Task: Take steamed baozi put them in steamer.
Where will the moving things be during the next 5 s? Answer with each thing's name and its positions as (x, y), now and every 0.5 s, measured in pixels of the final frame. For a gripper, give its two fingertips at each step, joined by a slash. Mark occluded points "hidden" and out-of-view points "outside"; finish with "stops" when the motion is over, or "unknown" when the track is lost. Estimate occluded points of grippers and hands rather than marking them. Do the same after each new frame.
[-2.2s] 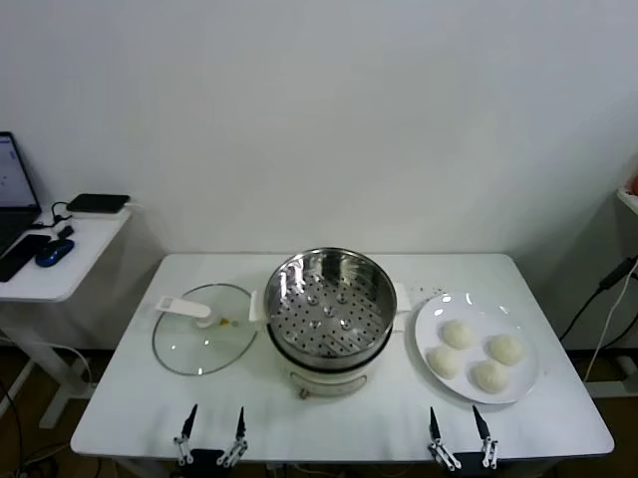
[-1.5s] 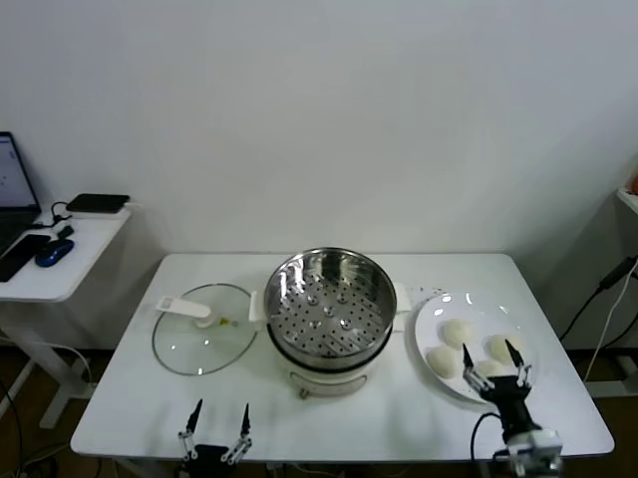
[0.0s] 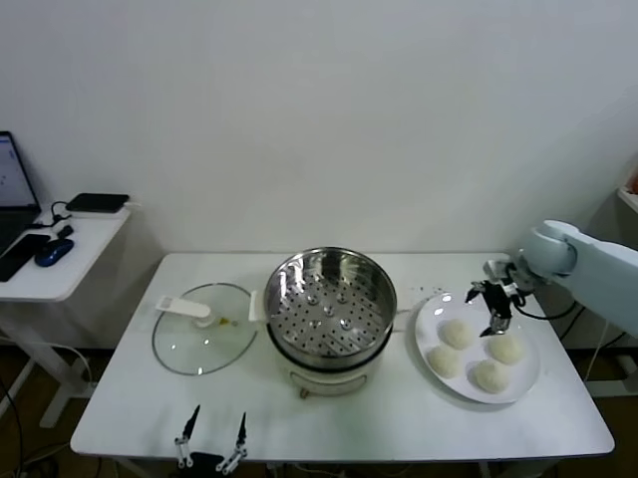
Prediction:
white baozi: (458, 334) (458, 334) (458, 334) (457, 333) (455, 331) (420, 294) (385, 257) (357, 263) (331, 279) (330, 281) (328, 284)
robot's right gripper: (473, 302)/(486, 335) (469, 310)/(483, 341) (460, 314)/(473, 345) (455, 314)/(465, 343) (457, 312)/(465, 336) (432, 260)/(446, 284) (371, 234)/(394, 256) (331, 248)/(359, 262) (318, 267)/(345, 280) (312, 267)/(343, 283) (329, 252)/(361, 271)

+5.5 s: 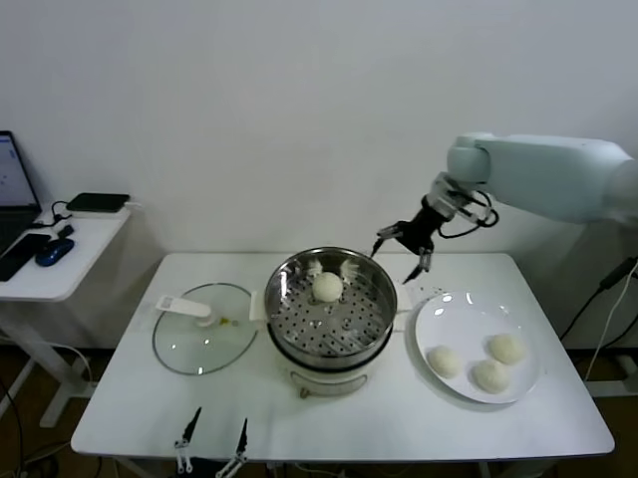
white baozi: (445, 361) (445, 361) (445, 361) (445, 361) (445, 359) (437, 351) (396, 322) (355, 293) (324, 282) (307, 298) (299, 306)
robot's right gripper: (380, 258)/(411, 285) (440, 288)/(457, 322) (450, 320)/(460, 354) (447, 338)/(456, 371) (443, 342)/(450, 368) (447, 331)/(454, 354) (430, 281)/(439, 306) (364, 254)/(371, 278) (316, 271)/(322, 294) (302, 286)/(309, 308) (298, 285)/(306, 314)

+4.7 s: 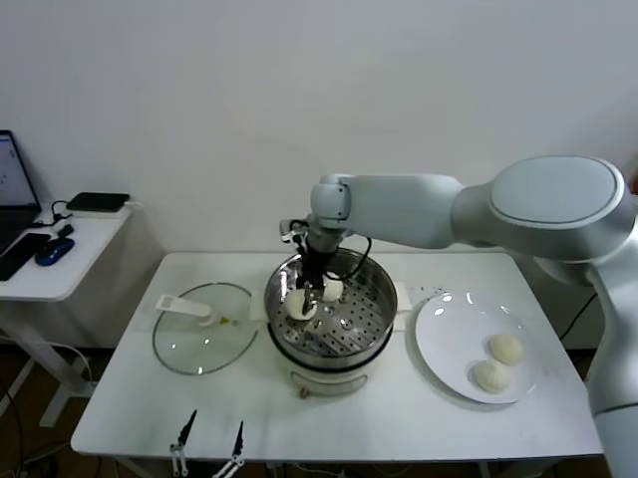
white baozi: (491, 375) (491, 375) (491, 375) (491, 375) (491, 375) (491, 375) (488, 375) (462, 311) (384, 289) (339, 327) (333, 329)
robot's left gripper: (198, 405)/(243, 415) (200, 405)/(244, 416) (203, 409)/(248, 421) (207, 407)/(251, 419) (206, 411)/(251, 423) (205, 411)/(250, 422) (204, 410)/(249, 421) (209, 409)/(253, 421) (211, 410)/(255, 422) (209, 411)/(253, 423) (205, 411)/(250, 422)
robot's right gripper: (300, 289)/(306, 311) (300, 279)/(309, 311) (380, 271)/(396, 303) (469, 312)/(490, 346) (491, 343)/(512, 378) (488, 354)/(505, 387) (487, 357)/(501, 383) (455, 296)/(475, 319) (375, 273)/(403, 288) (327, 309)/(357, 318) (313, 317)/(350, 325)

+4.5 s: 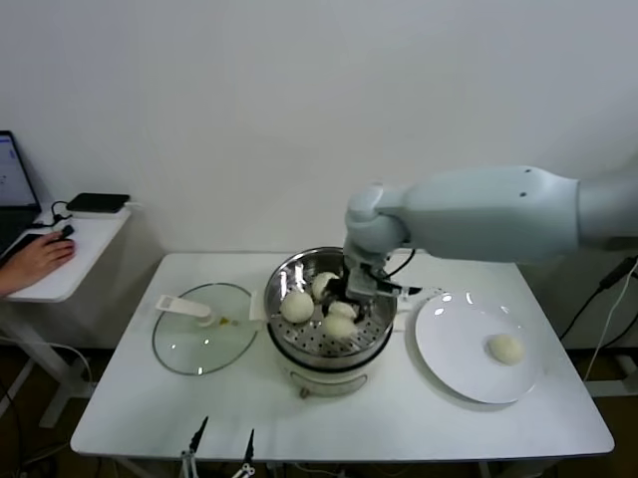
white baozi: (506, 349) (506, 349) (506, 349) (506, 349) (506, 349) (508, 348) (491, 331) (463, 303) (435, 275) (395, 282) (362, 289)
robot's right gripper: (327, 309)/(357, 318) (313, 317)/(350, 325) (376, 279)/(414, 297) (473, 276)/(501, 306) (512, 315)/(534, 348) (510, 328)/(528, 362) (505, 333)/(517, 358) (496, 313)/(507, 339) (442, 262)/(452, 290) (387, 255)/(396, 285) (365, 272)/(374, 300)

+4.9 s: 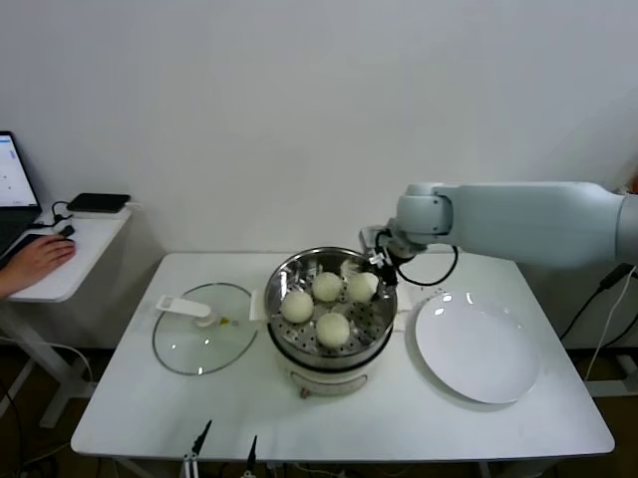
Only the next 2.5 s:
white baozi: (363, 288) (361, 294) (359, 301) stops
robot's right gripper: (368, 267)/(377, 296) (359, 279)/(368, 310) (370, 263)/(378, 299) (389, 237)/(379, 273) (399, 218)/(370, 247) (443, 273)/(405, 287)

